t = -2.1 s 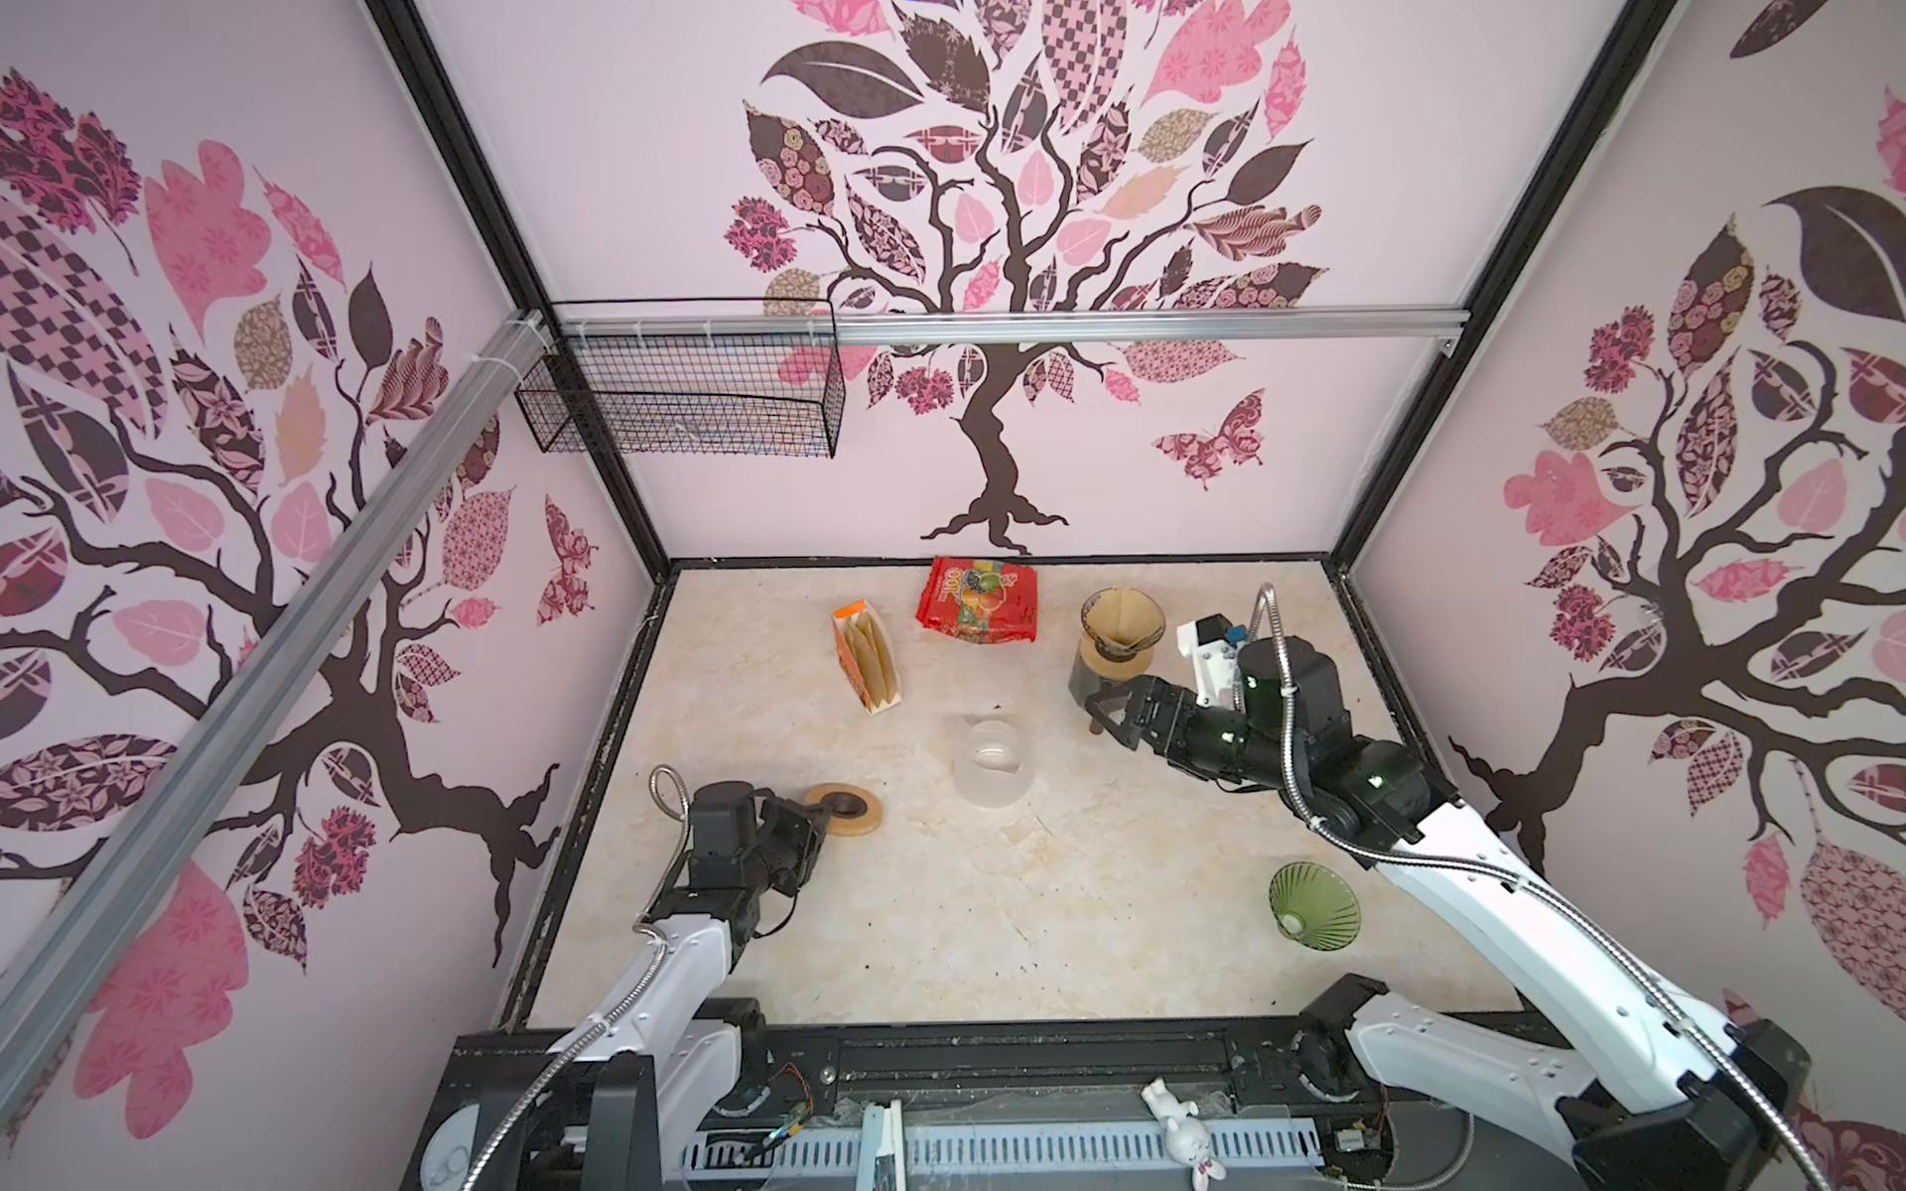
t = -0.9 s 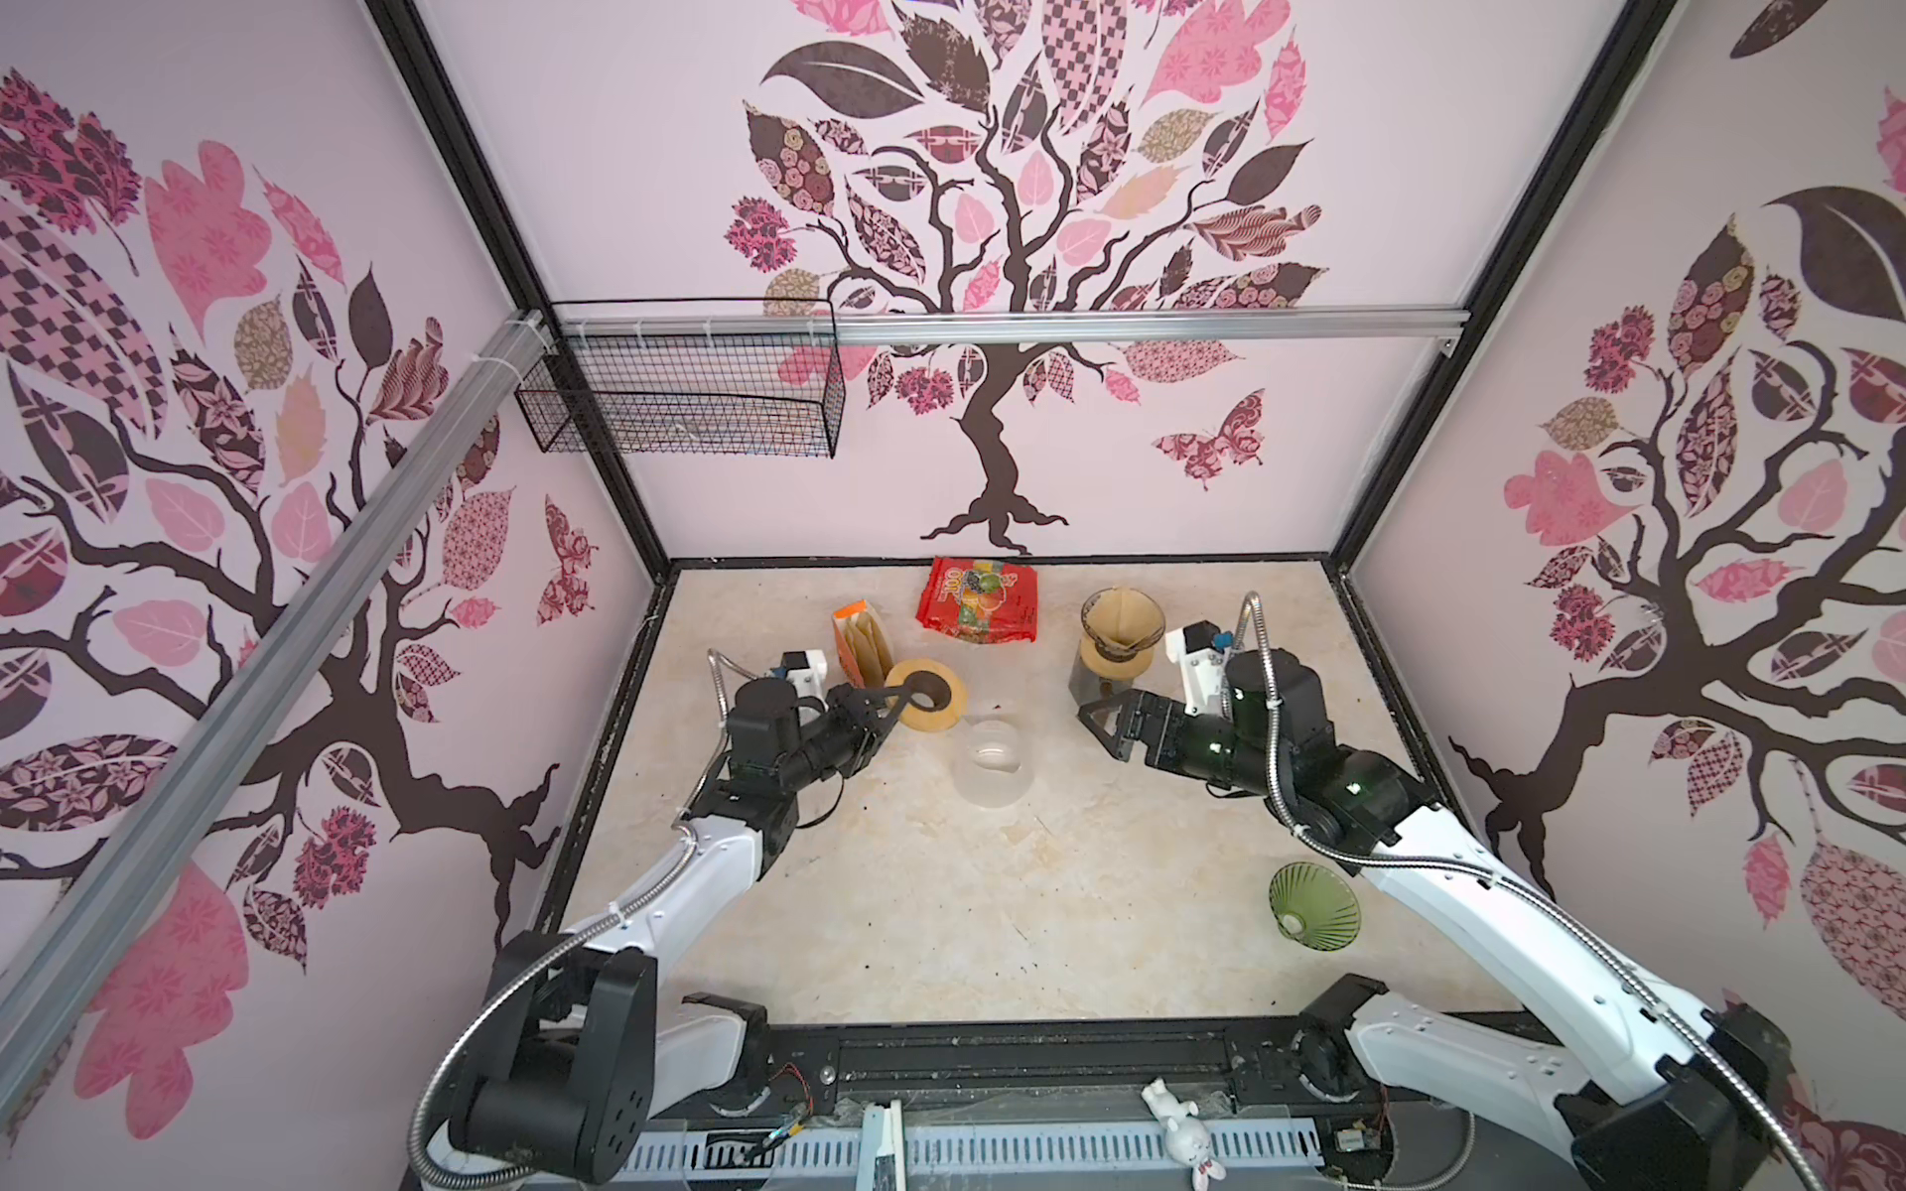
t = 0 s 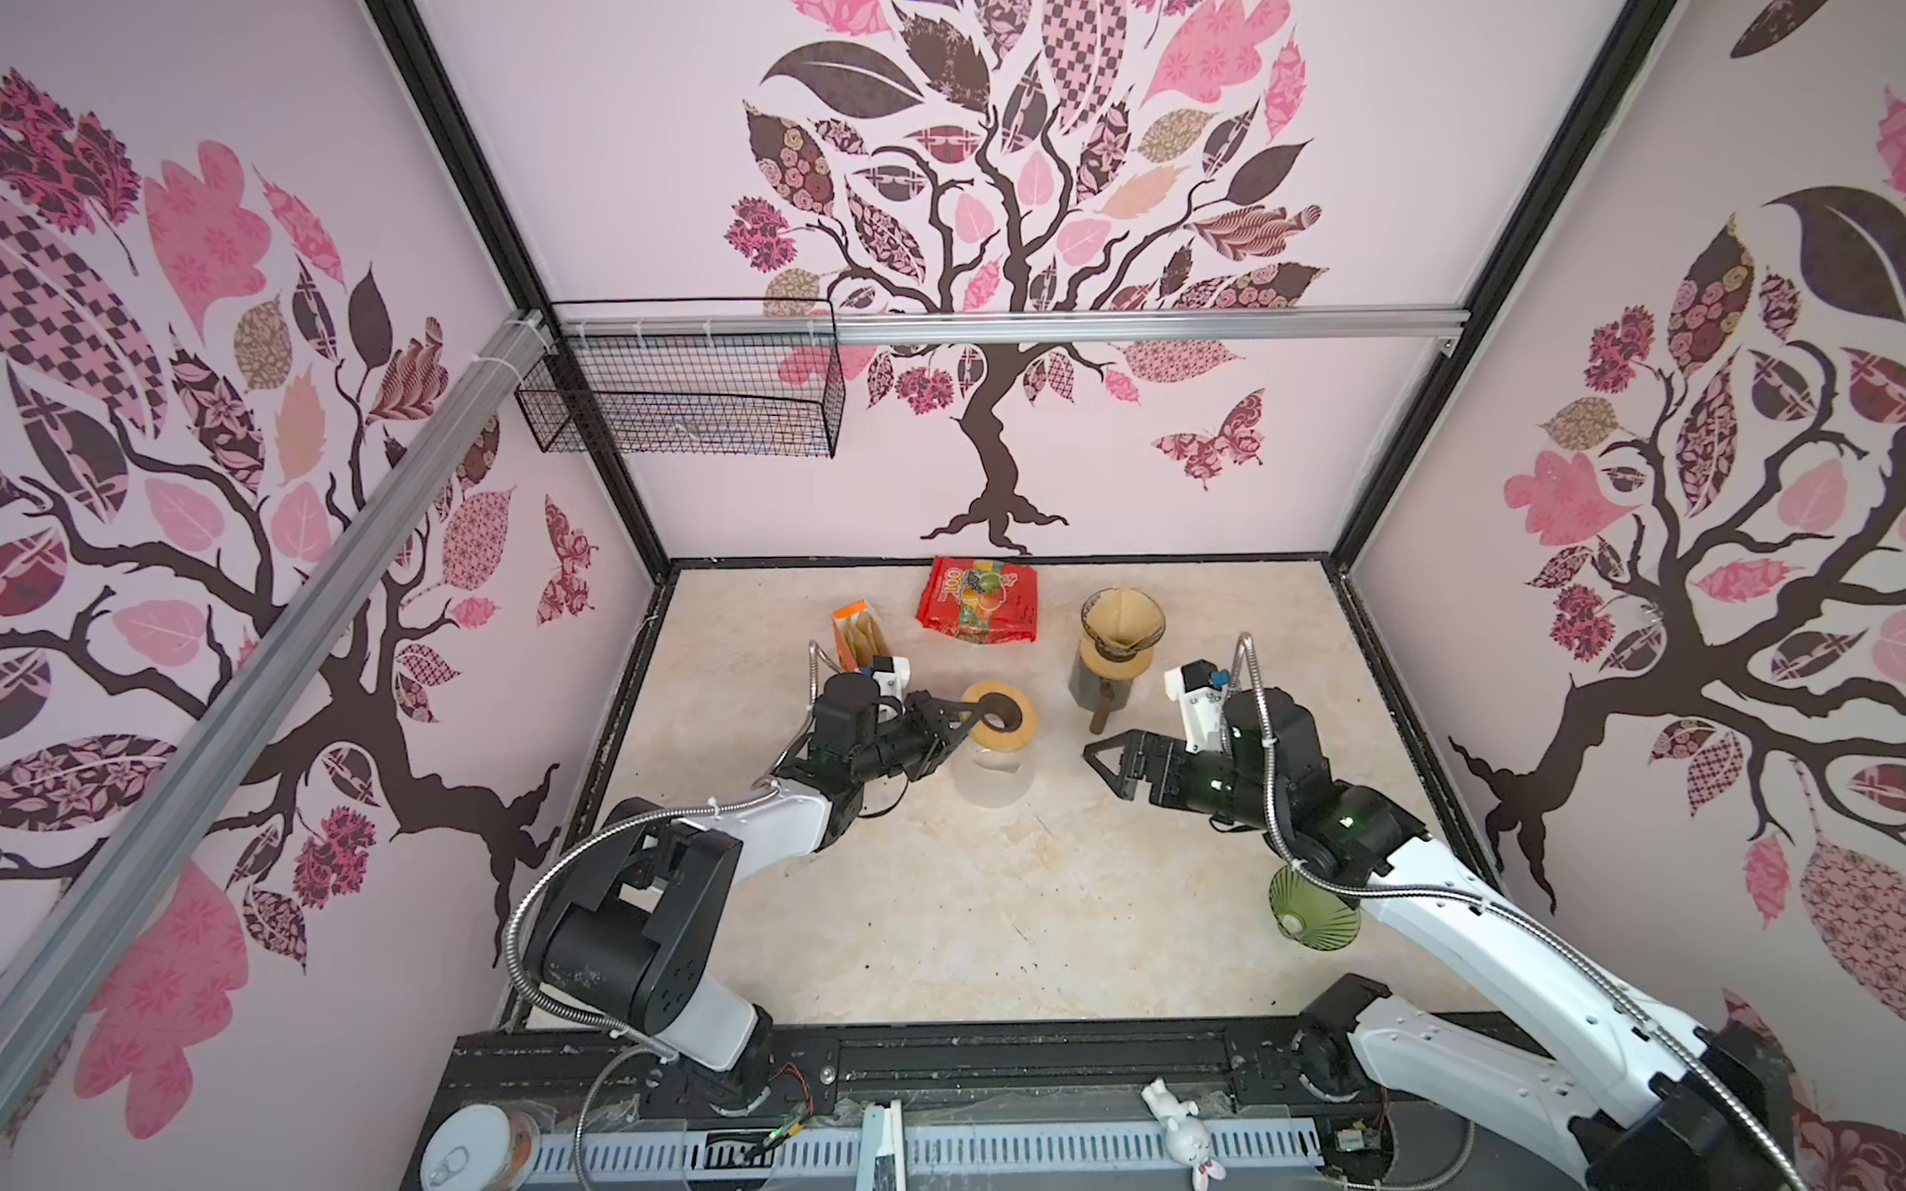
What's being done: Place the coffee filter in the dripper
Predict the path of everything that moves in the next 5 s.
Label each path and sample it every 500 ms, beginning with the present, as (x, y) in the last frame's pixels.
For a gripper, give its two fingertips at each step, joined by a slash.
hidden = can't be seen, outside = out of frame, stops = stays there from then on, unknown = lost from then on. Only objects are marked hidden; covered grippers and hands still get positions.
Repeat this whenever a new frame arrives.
left gripper: (986, 706)/(974, 721) (989, 709)/(974, 724) (989, 715)/(974, 729) (989, 717)/(974, 732) (986, 720)/(972, 735) (984, 723)/(969, 737) (981, 725)/(968, 740) (980, 730)/(966, 745) (974, 738)/(959, 756) (962, 747)/(944, 771) (969, 696)/(935, 744)

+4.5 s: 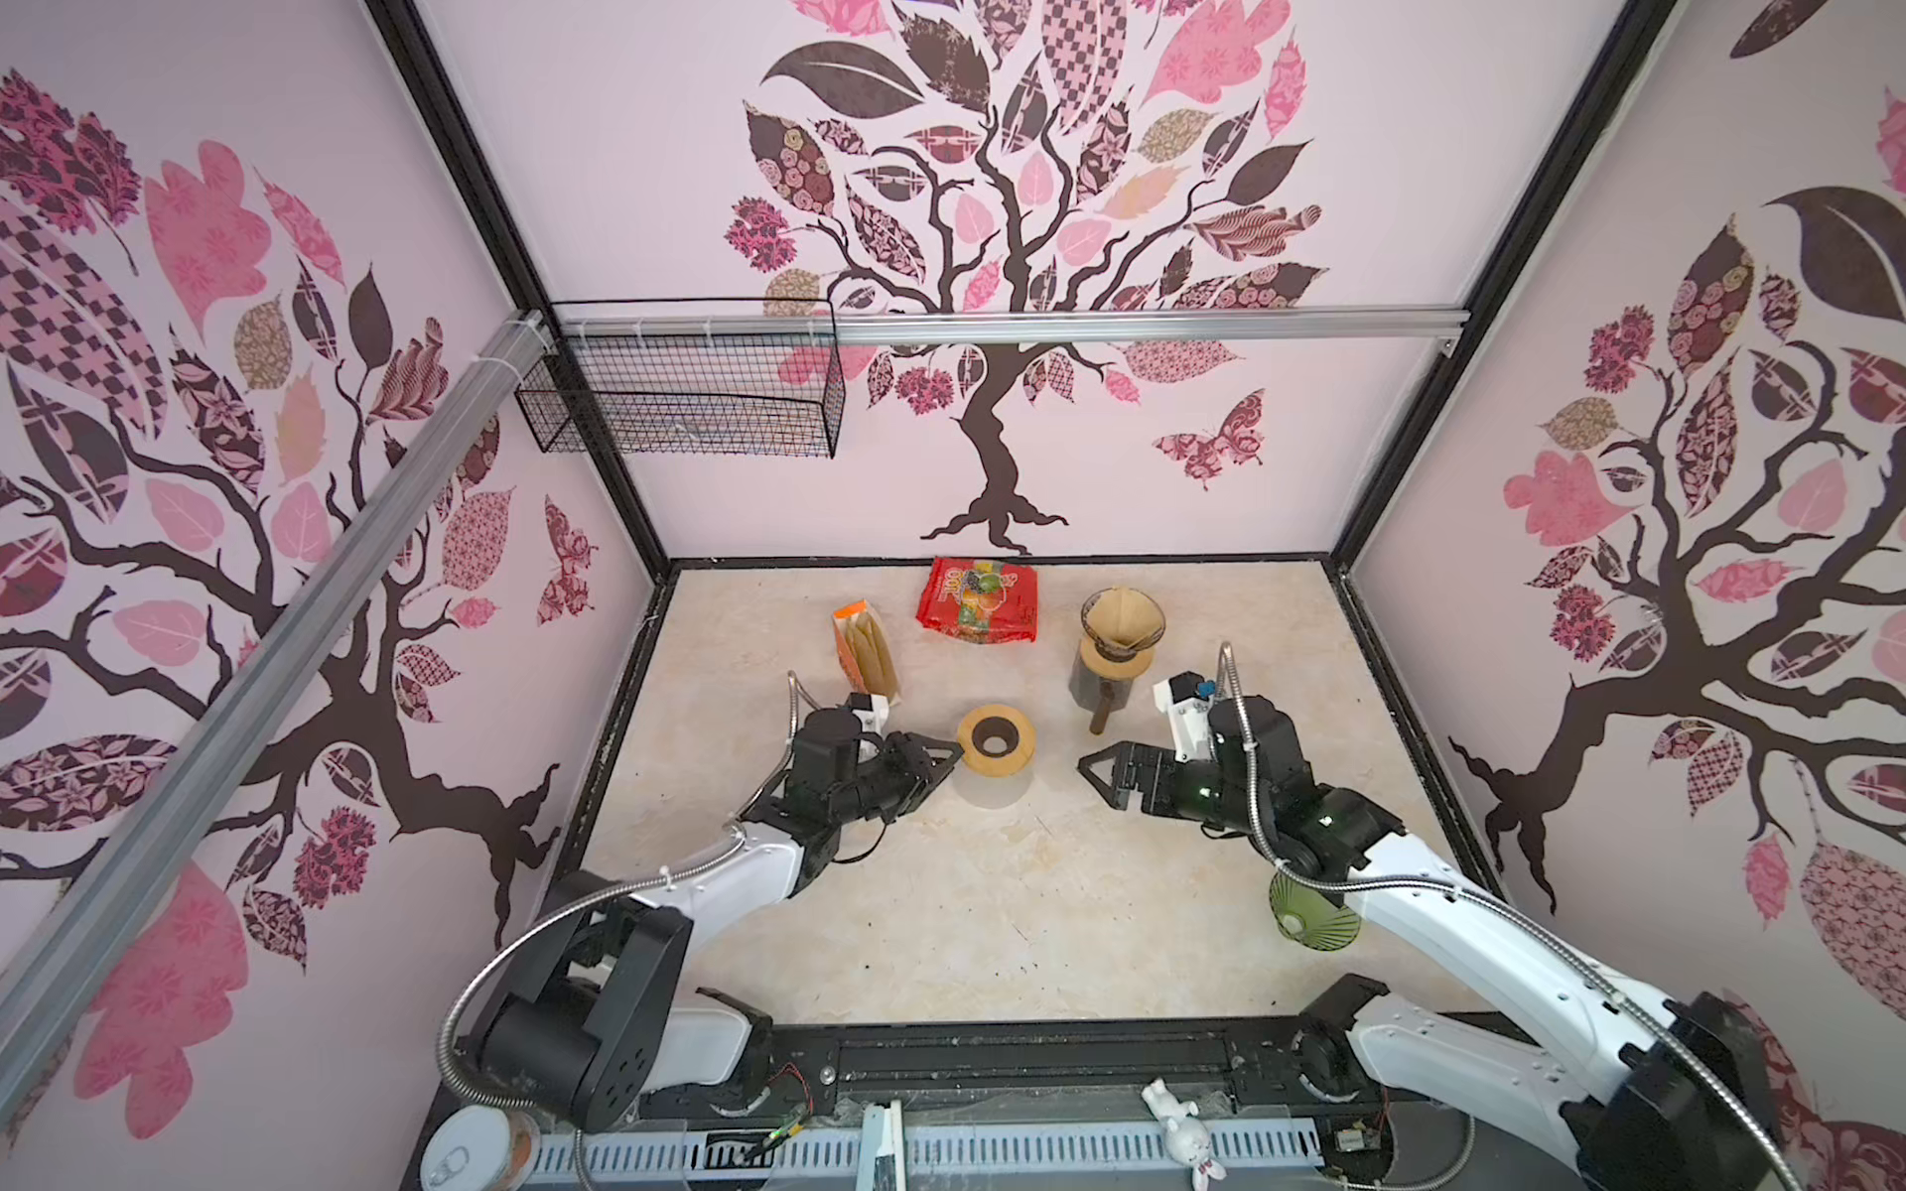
left gripper: (962, 747)/(944, 771) (969, 696)/(935, 744) (974, 657)/(928, 724) (959, 665)/(916, 720) (931, 704)/(901, 733) (926, 721)/(902, 744) stops
right gripper: (1078, 762)/(1114, 807) (1089, 764)/(1119, 809) (1119, 758)/(1139, 801) (1199, 758)/(1213, 792) (1271, 807)/(1313, 854) (1291, 851)/(1353, 922) (1288, 863)/(1347, 934) (1285, 855)/(1339, 919) (1276, 840)/(1327, 894) (1259, 852)/(1309, 899) (1258, 856)/(1303, 897)

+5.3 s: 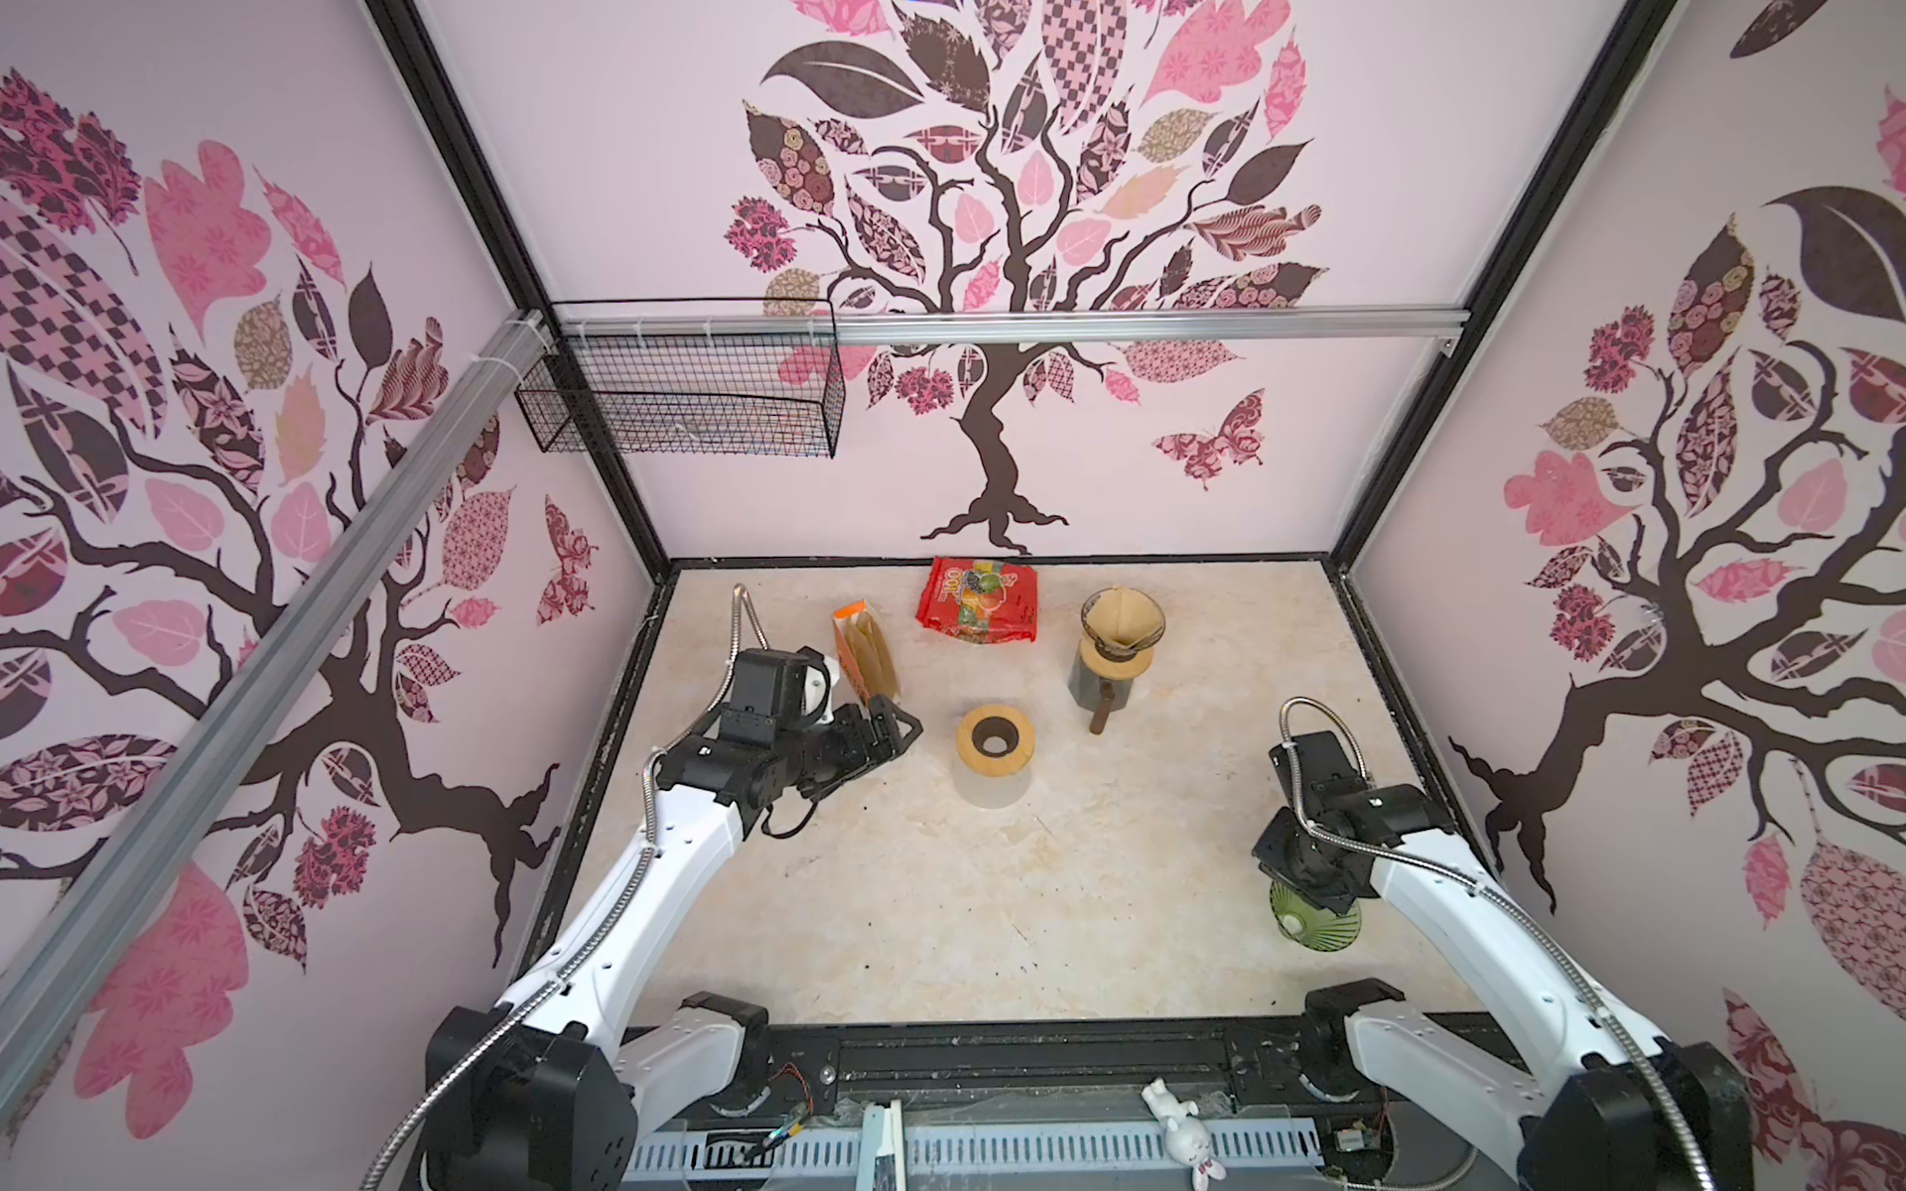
green ribbed dripper: (1313, 905) (1299, 883) (1284, 862) (1239, 801) hidden (1061, 708) (1018, 709) (1003, 707) stops
left gripper: (923, 724)/(902, 744) (920, 720)/(899, 742) (916, 716)/(895, 740) (910, 711)/(889, 738) (904, 712)/(880, 746) (899, 728)/(876, 768) (900, 747)/(876, 789) stops
right gripper: (1257, 858)/(1299, 896) (1245, 847)/(1282, 878) (1233, 836)/(1265, 860) (1184, 788)/(1206, 808) (1108, 741)/(1123, 759) (1046, 731)/(1058, 747) (1001, 730)/(1013, 745) (989, 728)/(1000, 743) stops

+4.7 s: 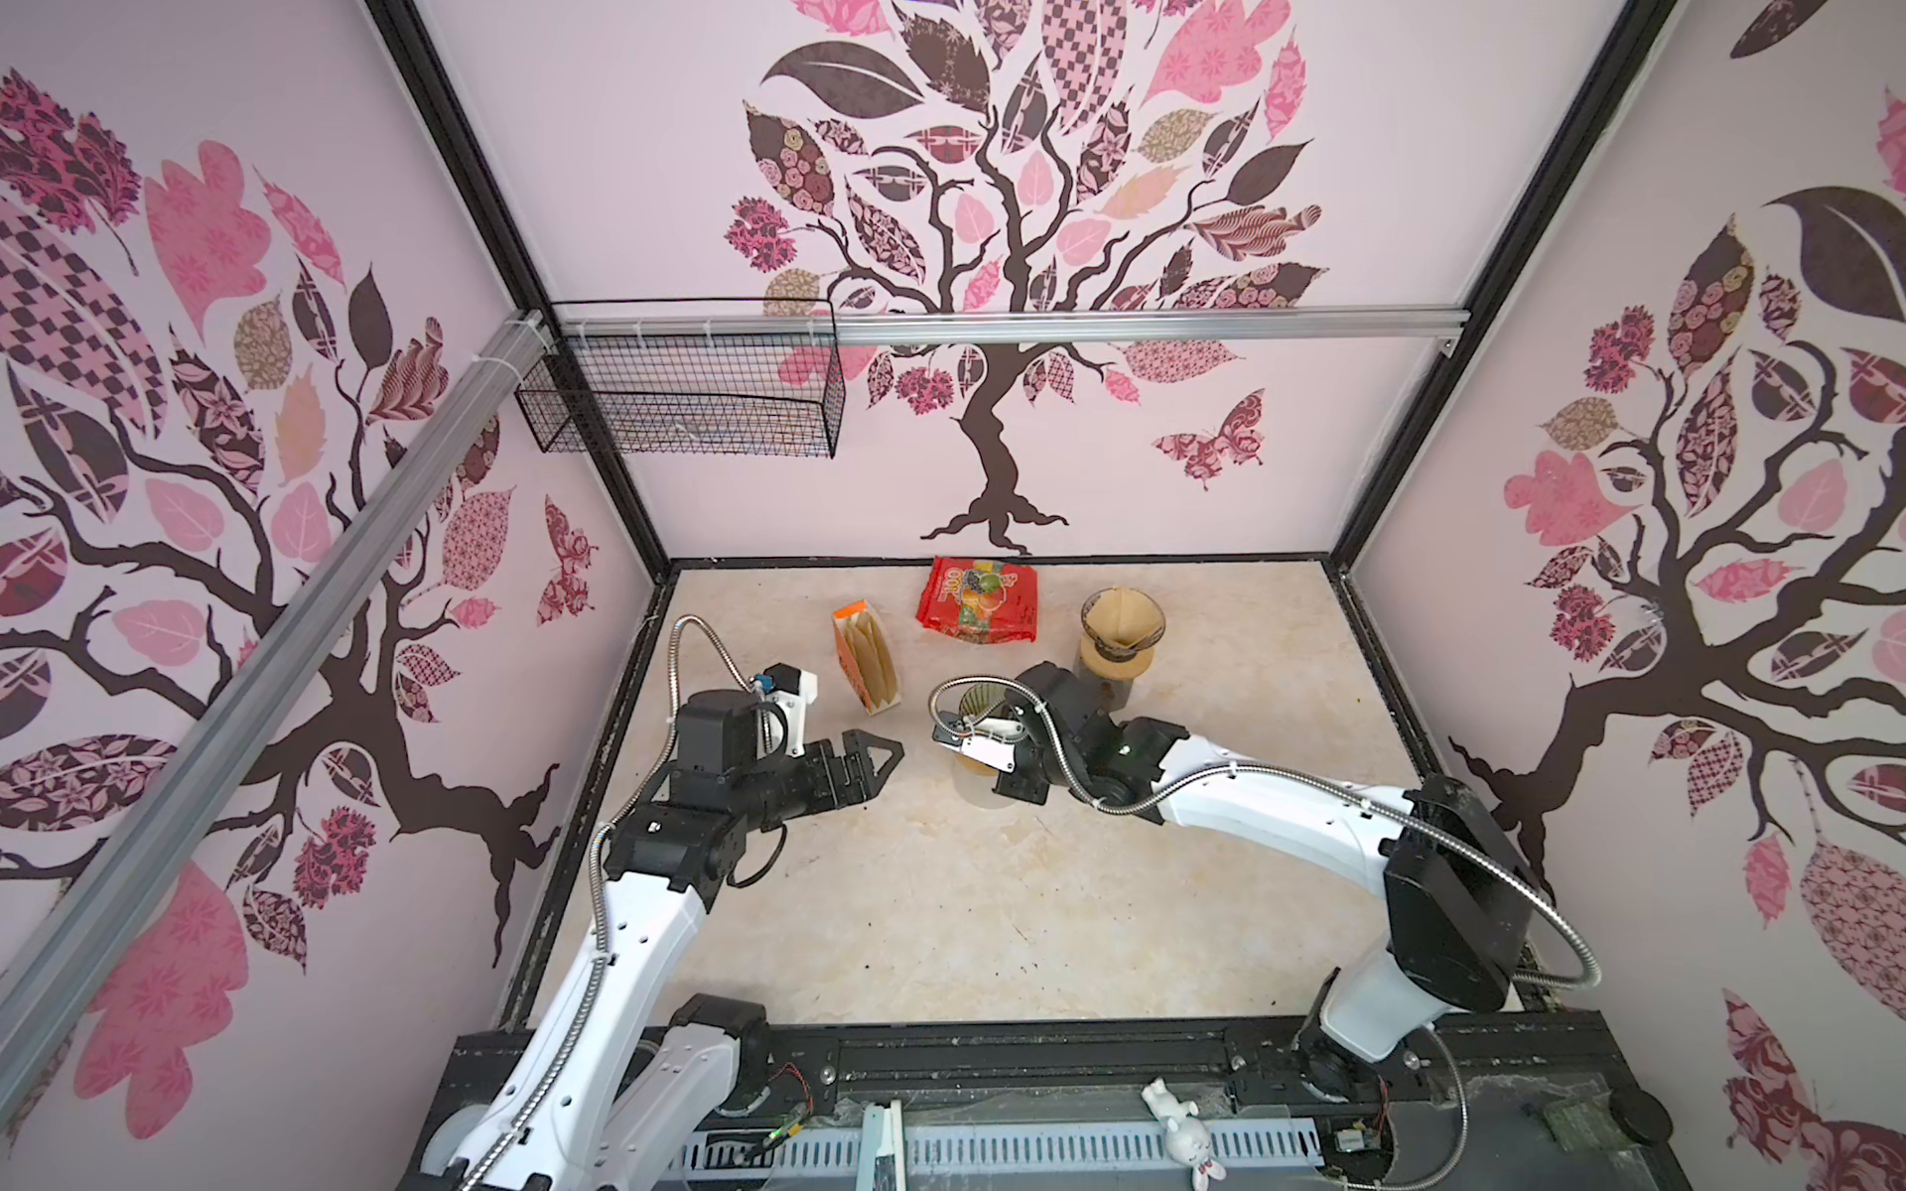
left gripper: (902, 747)/(876, 789) (902, 747)/(876, 789) (902, 747)/(876, 789) (902, 747)/(876, 789) (902, 747)/(876, 789) (901, 747)/(876, 789) (892, 745)/(871, 788) (874, 736)/(859, 782) (889, 711)/(870, 752) (935, 697)/(920, 724) (956, 695)/(944, 715)
right gripper: (977, 732)/(989, 747) (976, 732)/(988, 747) (975, 732)/(987, 747) (974, 732)/(986, 747) (973, 729)/(986, 746) (970, 721)/(987, 746) (973, 706)/(996, 740) (986, 653)/(1009, 698) (999, 632)/(1019, 678) (1015, 665)/(1035, 698) (1023, 689)/(1042, 713)

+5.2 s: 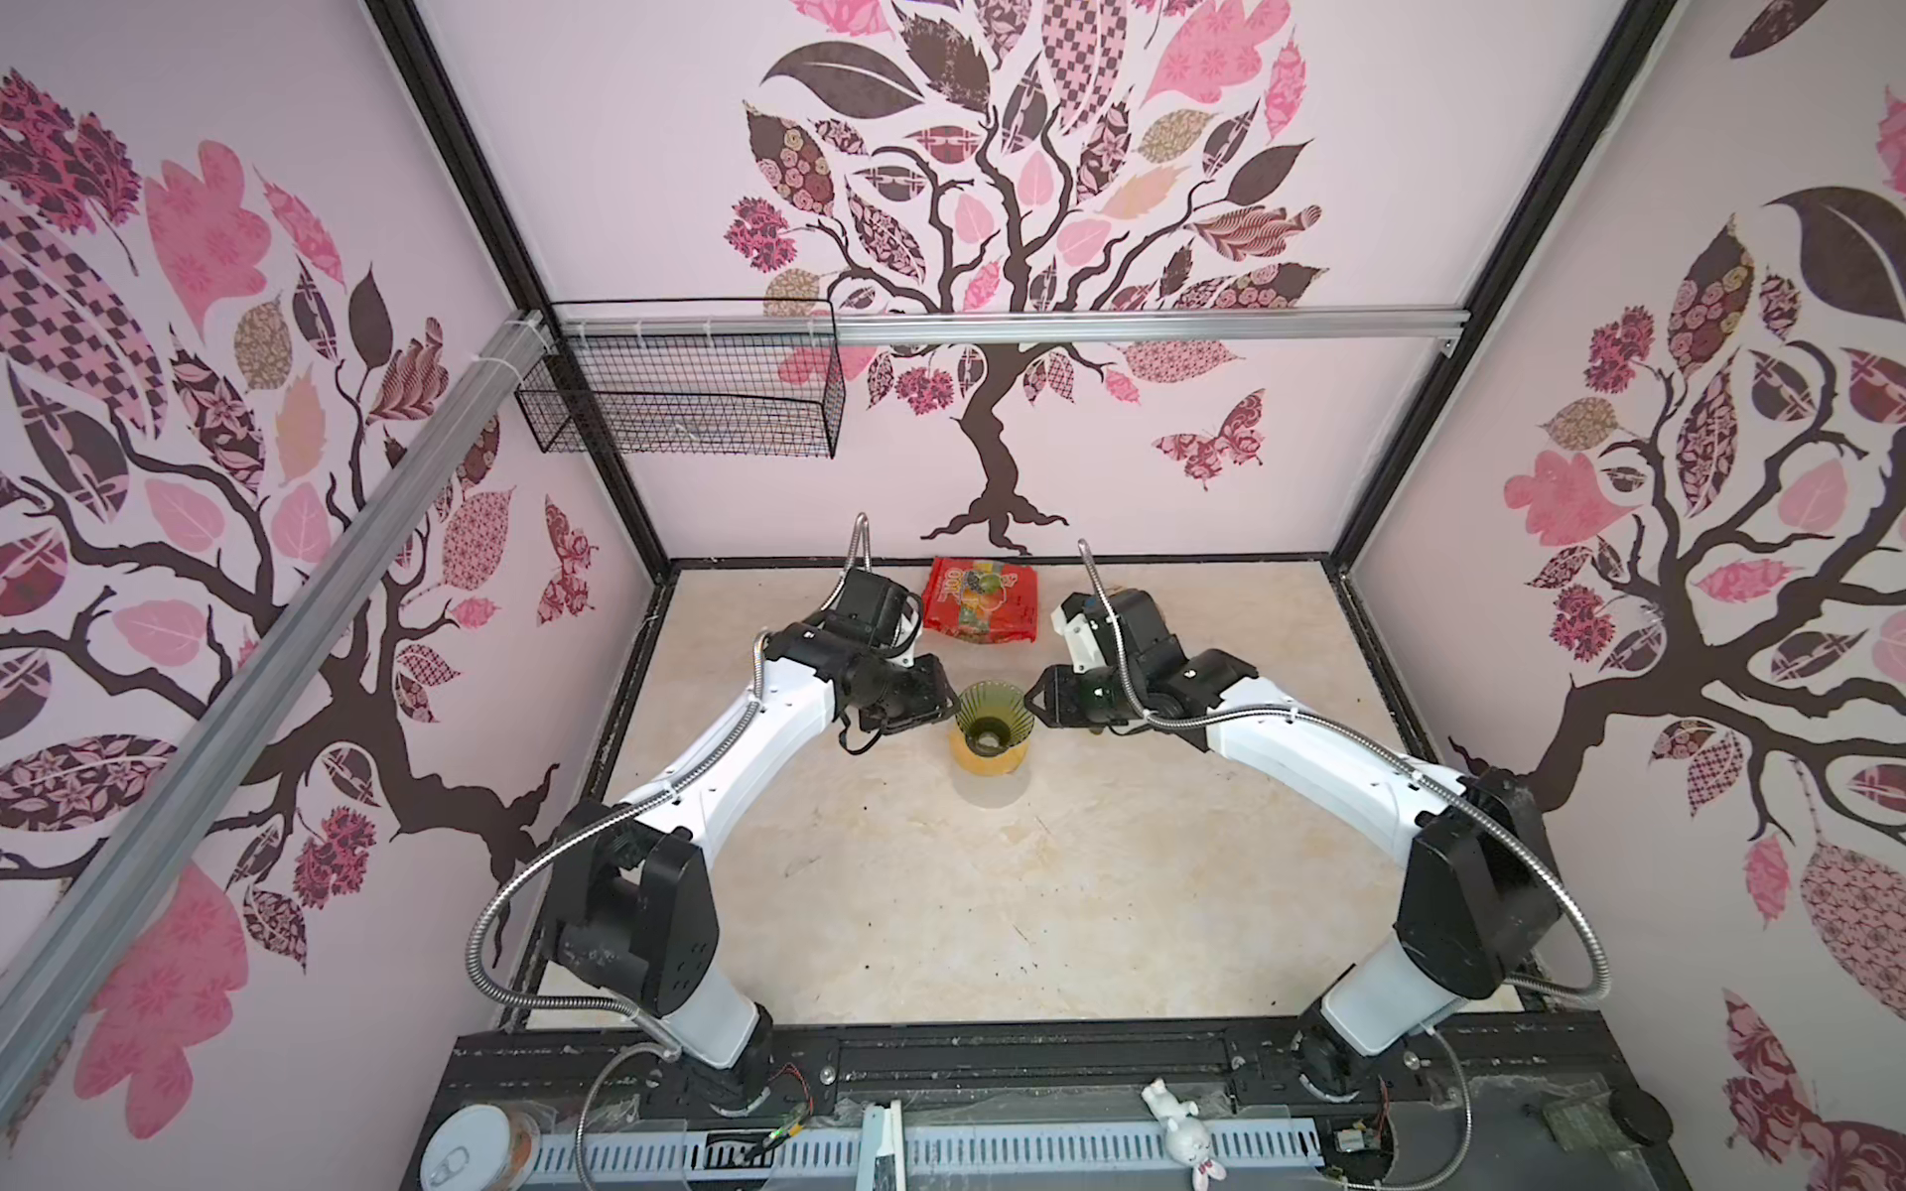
wooden ring holder: (989, 738) (989, 738) (989, 738) (989, 738) (989, 735) (989, 733) (989, 732) (990, 732) (1002, 729) (1024, 724) (1024, 724)
left gripper: (959, 697)/(947, 715) (962, 697)/(950, 715) (962, 700)/(953, 718) (959, 700)/(956, 718) (956, 700)/(956, 718) (959, 697)/(959, 718) (959, 697)/(959, 718) (960, 697)/(960, 717) (973, 693)/(973, 714) (995, 685)/(995, 706) (997, 682)/(997, 703)

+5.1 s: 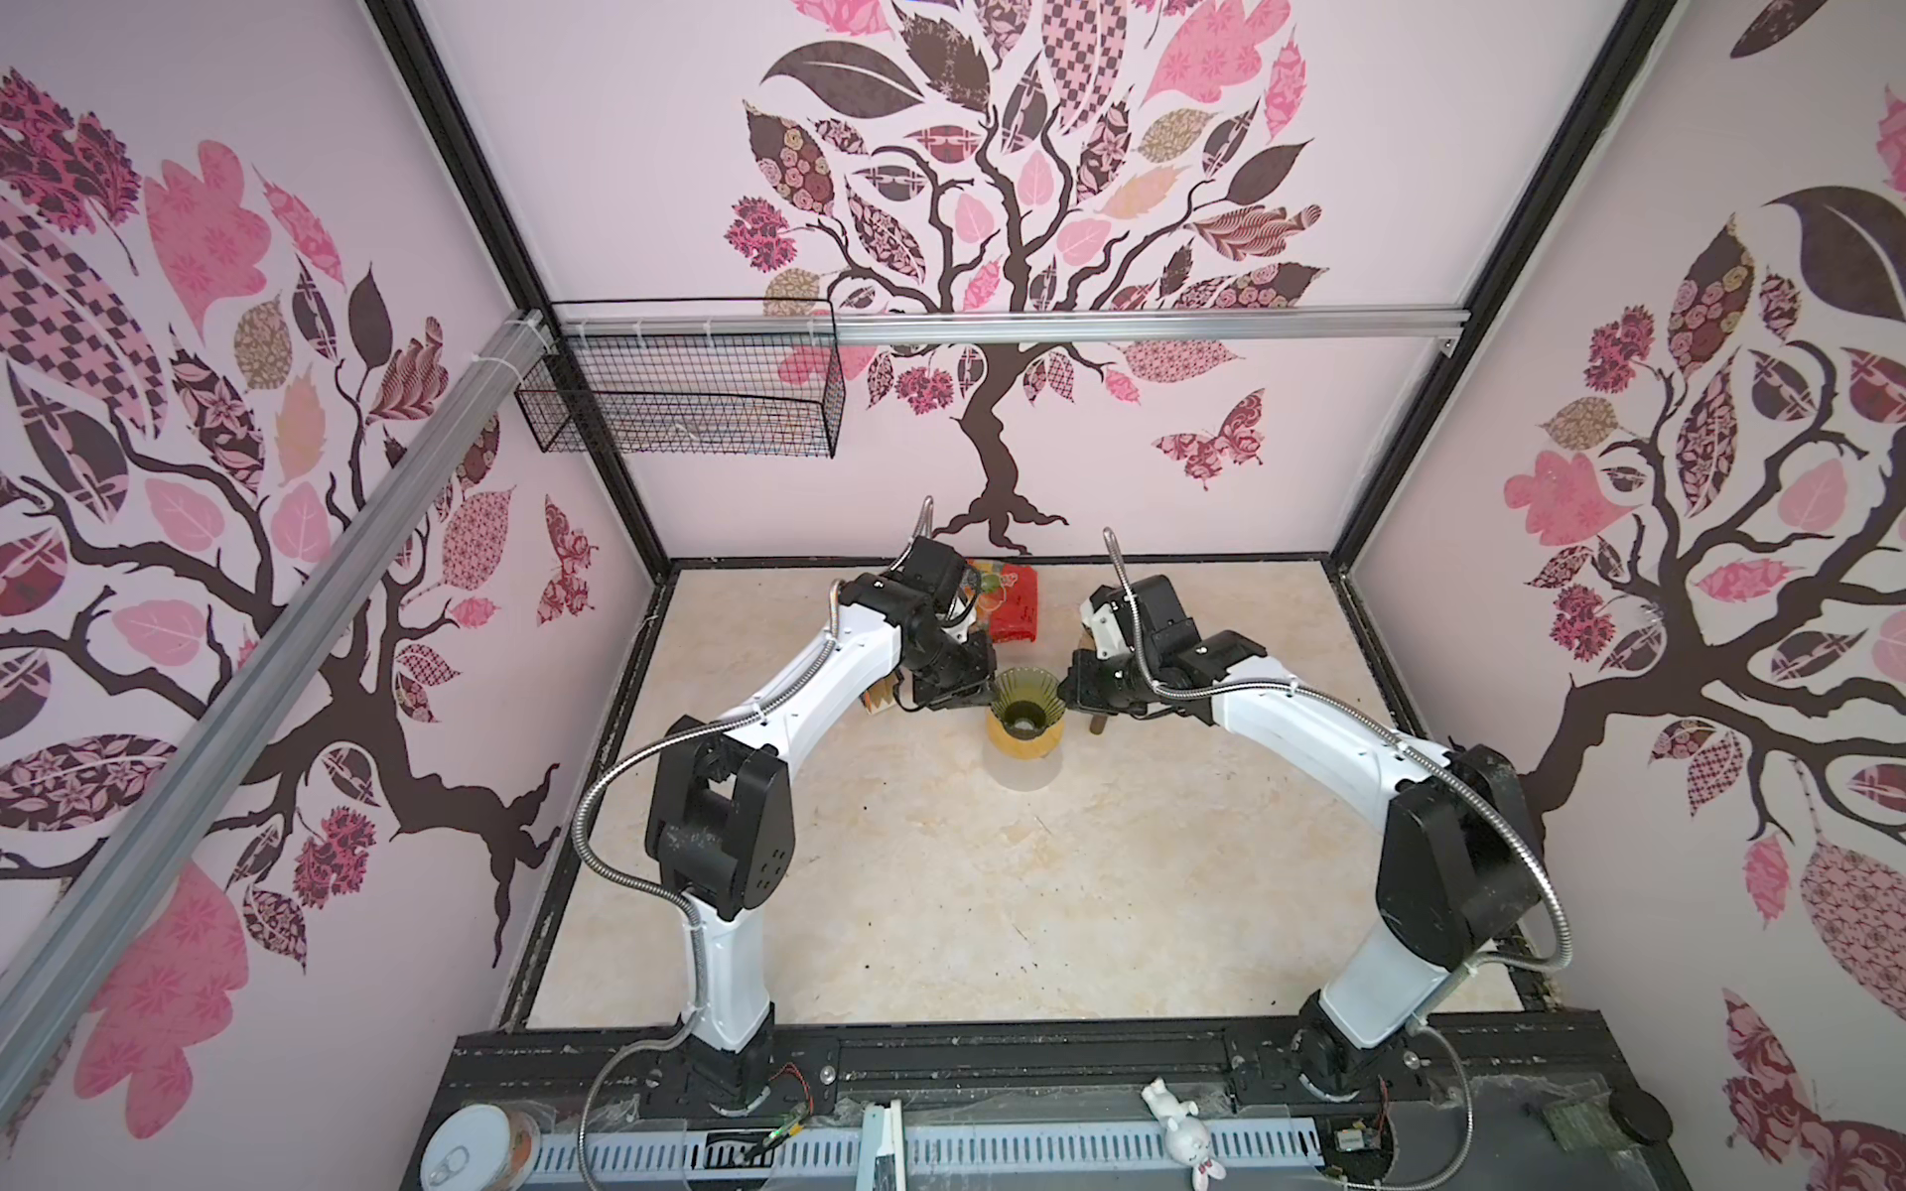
left gripper: (998, 682)/(998, 703) (1004, 673)/(998, 691) (990, 662)/(981, 680) (936, 660)/(924, 678) (895, 658)/(871, 682) (880, 661)/(844, 693) (873, 660)/(835, 690) (864, 651)/(826, 683) (866, 630)/(830, 660) (871, 621)/(835, 645) (873, 623)/(839, 643)
right gripper: (1057, 688)/(1069, 706) (1057, 688)/(1069, 706) (1055, 686)/(1069, 706) (1060, 663)/(1080, 690) (1071, 681)/(1102, 722) (1081, 723)/(1123, 780) stops

